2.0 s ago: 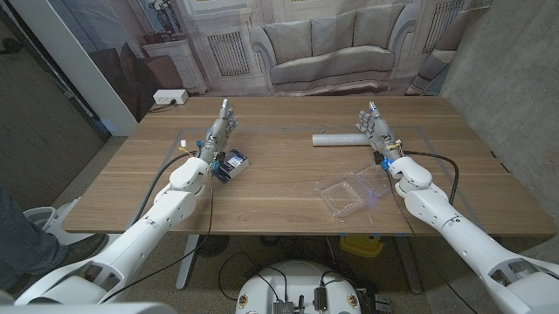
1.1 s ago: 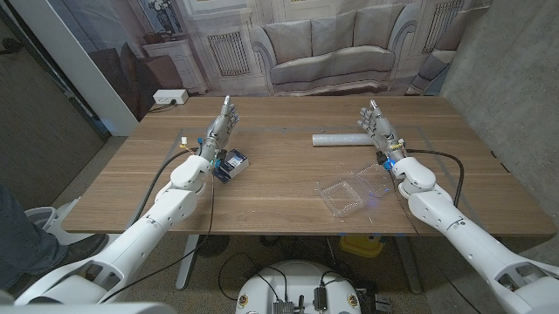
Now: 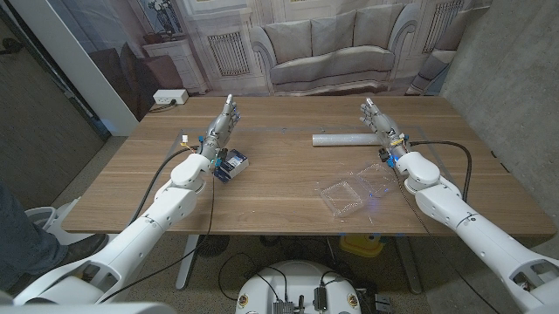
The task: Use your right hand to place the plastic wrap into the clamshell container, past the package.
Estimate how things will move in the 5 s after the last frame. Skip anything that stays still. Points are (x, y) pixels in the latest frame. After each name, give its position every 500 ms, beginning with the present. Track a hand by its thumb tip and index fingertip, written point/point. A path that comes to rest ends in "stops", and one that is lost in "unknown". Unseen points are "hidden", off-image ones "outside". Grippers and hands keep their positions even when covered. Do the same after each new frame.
right robot hand: (368, 99)/(362, 105) (365, 98)/(362, 103) (362, 96)/(362, 102) (360, 96)/(364, 101) (357, 98)/(363, 99) (354, 101)/(361, 98) (354, 103)/(362, 98) (353, 105)/(364, 98) (352, 108)/(364, 99) (350, 115)/(362, 101) (349, 123)/(360, 103)

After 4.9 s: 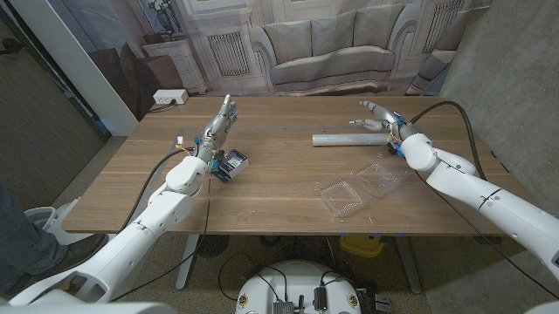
right robot hand: (349, 122)/(360, 103) (349, 126)/(358, 105) (348, 131)/(355, 108) (346, 133)/(353, 111) (348, 136)/(352, 113) (348, 139)/(353, 116) (347, 141)/(353, 119) (347, 144)/(351, 123) (348, 145)/(351, 125) (349, 146)/(352, 127) (350, 146)/(353, 130)

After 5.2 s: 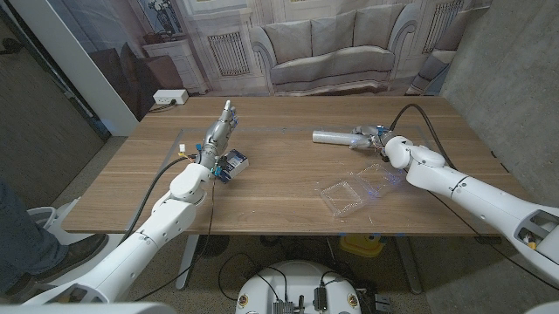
roll of plastic wrap: (351, 140) (351, 138) (351, 135) (349, 133) (350, 130) (350, 128) (353, 129) (356, 131) (357, 133) (360, 136) (364, 139)
right robot hand: (350, 147)/(353, 131) (351, 146)/(352, 130) (350, 143)/(350, 127) (348, 141)/(349, 124) (349, 138)/(349, 122) (351, 137)/(350, 120) (354, 139)/(352, 121) (357, 141)/(354, 123) (359, 144)/(356, 125) (362, 146)/(359, 127) (369, 149)/(364, 131)

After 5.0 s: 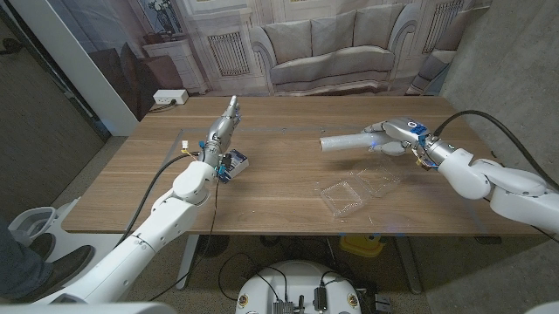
roll of plastic wrap: (364, 140) (367, 147) (369, 154) (371, 160) (370, 165) (367, 170) (364, 173) stops
left robot hand: (235, 96)/(238, 104) (238, 95)/(241, 103) (242, 94)/(244, 102) (245, 92)/(247, 101) stops
right robot hand: (369, 149)/(364, 131) (374, 155)/(367, 137) (378, 161)/(369, 144) (382, 167)/(372, 150) (382, 171)/(372, 154) (380, 174)/(370, 157) (376, 177)/(366, 160) (373, 179)/(362, 162) stops

